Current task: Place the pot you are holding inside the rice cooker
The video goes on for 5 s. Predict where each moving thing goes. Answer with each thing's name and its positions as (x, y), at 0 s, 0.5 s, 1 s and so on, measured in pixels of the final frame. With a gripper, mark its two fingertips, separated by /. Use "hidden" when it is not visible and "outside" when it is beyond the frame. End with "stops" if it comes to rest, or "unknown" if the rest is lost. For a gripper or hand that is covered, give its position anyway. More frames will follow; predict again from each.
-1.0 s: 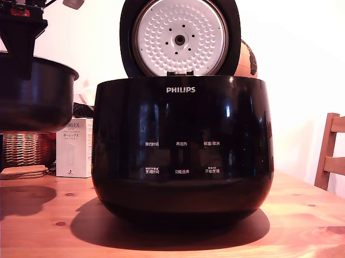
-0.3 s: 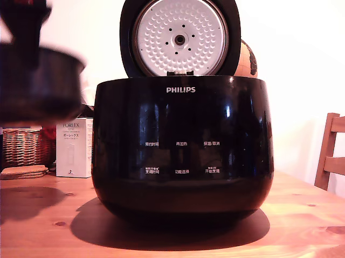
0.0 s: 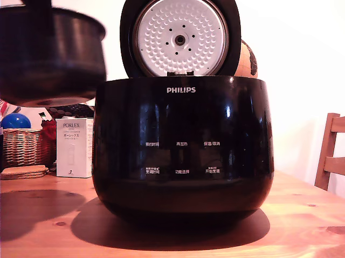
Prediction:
black inner pot: (48, 56) (81, 27) (106, 23) (141, 30) (170, 40) (176, 57) (179, 67) (181, 75) (183, 84) (186, 96) (189, 113)
black Philips rice cooker: (182, 125) (182, 125) (182, 125) (181, 125) (181, 125) (181, 125) (183, 125) (185, 125) (188, 125) stops
black robot gripper: (51, 37)/(47, 33) outside outside outside (168, 17)/(165, 14) (177, 41)/(174, 38) (185, 53)/(181, 49) (192, 61)/(188, 58) (199, 70)/(195, 67) (206, 77)/(202, 74) (206, 86)/(201, 84)

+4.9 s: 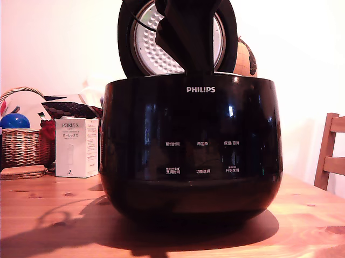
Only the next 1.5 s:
black robot gripper: (205, 90)/(201, 87) (208, 63)/(201, 70) outside outside

